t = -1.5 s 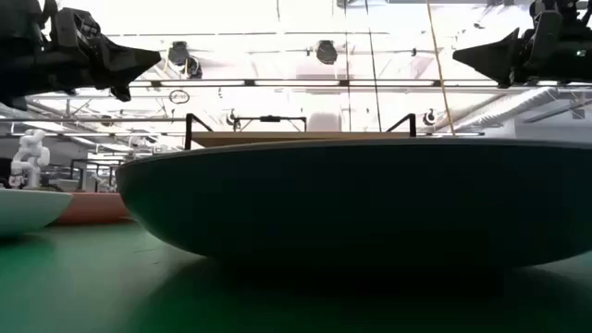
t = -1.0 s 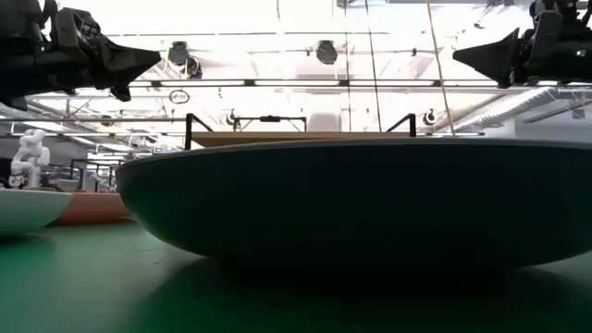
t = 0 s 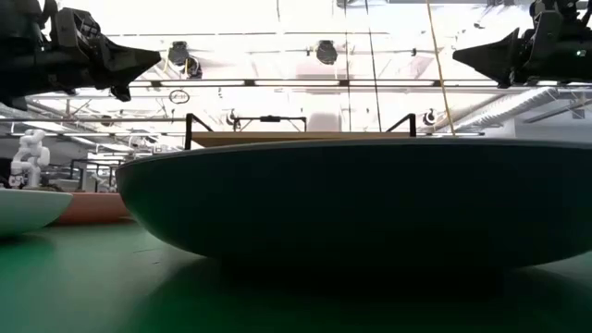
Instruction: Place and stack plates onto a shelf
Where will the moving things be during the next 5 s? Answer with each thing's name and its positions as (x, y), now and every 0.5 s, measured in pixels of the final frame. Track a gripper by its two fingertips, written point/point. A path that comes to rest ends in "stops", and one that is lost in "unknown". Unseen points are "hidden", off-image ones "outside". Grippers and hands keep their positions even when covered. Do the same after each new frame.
robot's right gripper: (456, 64)/(456, 64) (456, 64)/(456, 64) (456, 64)/(456, 64) (459, 49)/(459, 49) (460, 37)/(460, 37) (434, 90)/(432, 91) (417, 139)/(403, 137) (420, 198)/(397, 186) (396, 236)/(377, 219) (380, 193)/(379, 193) (343, 40)/(343, 40)

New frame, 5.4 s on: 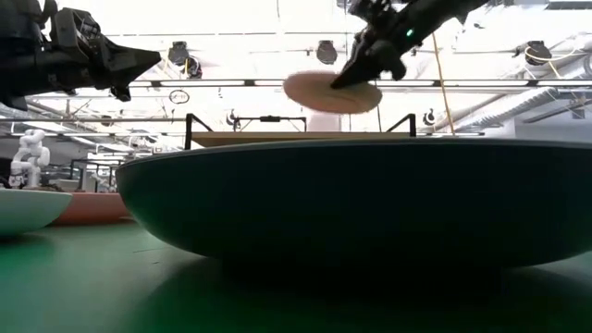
peach plate: (332, 93) (338, 115) (341, 128) stops
robot's left gripper: (159, 56)/(158, 55) (159, 56)/(158, 55) (159, 56)/(158, 55) (159, 56)/(158, 54) (159, 56)/(158, 54) (159, 56)/(158, 55) (158, 52)/(158, 50) (174, 24)/(173, 22) (168, 110)/(168, 109) (96, 129)/(96, 128) (94, 162)/(93, 160)
robot's right gripper: (332, 86)/(332, 86) (340, 130)/(340, 130) (343, 131)/(343, 131) (347, 124)/(346, 123) (353, 37)/(351, 40) outside outside/(411, 2) (411, 10)/(408, 15) (413, 2)/(409, 8) stops

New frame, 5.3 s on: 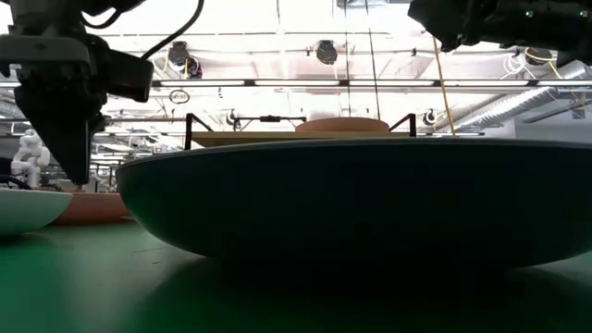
terracotta plate: (80, 207) (80, 207) (80, 207) (80, 207) (80, 198) (142, 116) (228, 78) (302, 96) (327, 105) (343, 97) (346, 116)
robot's left gripper: (80, 186)/(78, 183) (68, 209)/(66, 209) (64, 204)/(62, 204) (82, 203)/(80, 202) (82, 203)/(82, 203) (120, 99)/(120, 99) (260, 33)/(260, 33) (305, 94)/(305, 94) (325, 97)/(325, 97) (333, 100)/(333, 100) (333, 103)/(332, 105)
robot's right gripper: (413, 3)/(409, 9) (413, 3)/(409, 9) (413, 1)/(409, 8) (414, 0)/(410, 7) outside/(410, 6) outside/(410, 6) outside outside outside outside outside

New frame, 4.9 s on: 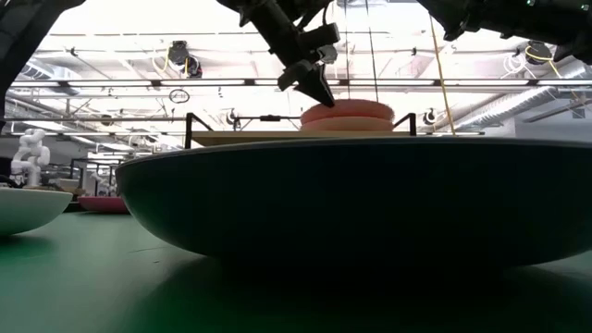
robot's left gripper: (333, 103)/(332, 105) (319, 80)/(319, 82) (268, 36)/(268, 35) (239, 37)/(240, 34) (238, 38)/(239, 35) (239, 25)/(240, 21) (239, 20)/(239, 16) (239, 28)/(239, 25) (237, 41)/(237, 38) stops
robot's right gripper: outside outside (411, 1)/(409, 7) (402, 39)/(400, 43) (426, 68)/(422, 75) (466, 162)/(458, 167) (539, 160)/(524, 166) (540, 180)/(530, 181) (559, 226)/(548, 222) (545, 209)/(544, 209) (449, 101)/(449, 101)

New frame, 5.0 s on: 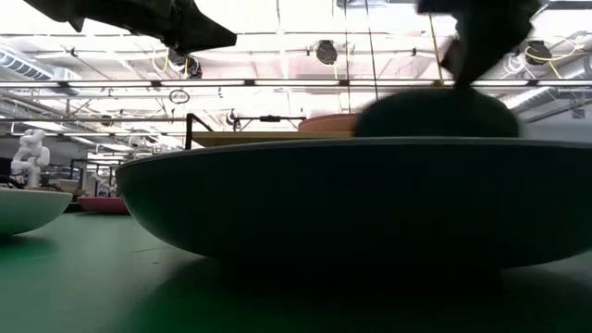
dark green plate: (437, 127) (366, 69) (350, 72) (348, 91) (346, 110) stops
robot's left gripper: (236, 39)/(237, 36) (236, 39)/(237, 36) (236, 40)/(236, 37) (236, 40)/(236, 37) (236, 41)/(236, 38) (217, 81)/(217, 77) (130, 162)/(132, 164) (130, 195)/(132, 199) (126, 213)/(128, 217) (120, 206)/(120, 206) (129, 186)/(132, 190)
robot's right gripper: (449, 101)/(449, 101) (352, 39)/(352, 39) (343, 101)/(343, 101) (336, 96)/(339, 95) (342, 5)/(342, 9) outside outside outside outside stops

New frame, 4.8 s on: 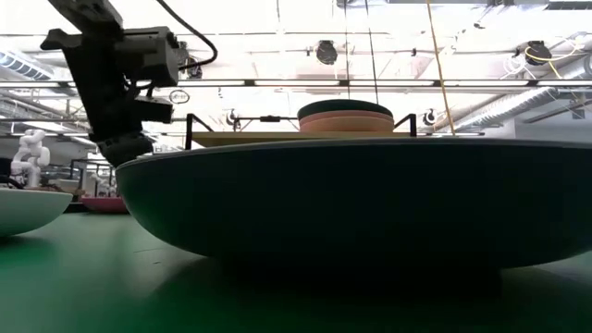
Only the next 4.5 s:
magenta plate: (123, 204) (125, 204) (126, 204) (126, 204) (126, 204) (127, 204) (116, 188) (104, 154) (169, 69) (272, 36)
robot's left gripper: (133, 183)/(133, 184) (140, 192)/(144, 198) (119, 213)/(121, 217) (128, 210)/(128, 211) (127, 189)/(129, 196) (119, 200)/(124, 212) (128, 208)/(128, 208) (114, 163)/(114, 163) (171, 73)/(171, 74) (272, 37)/(272, 37)

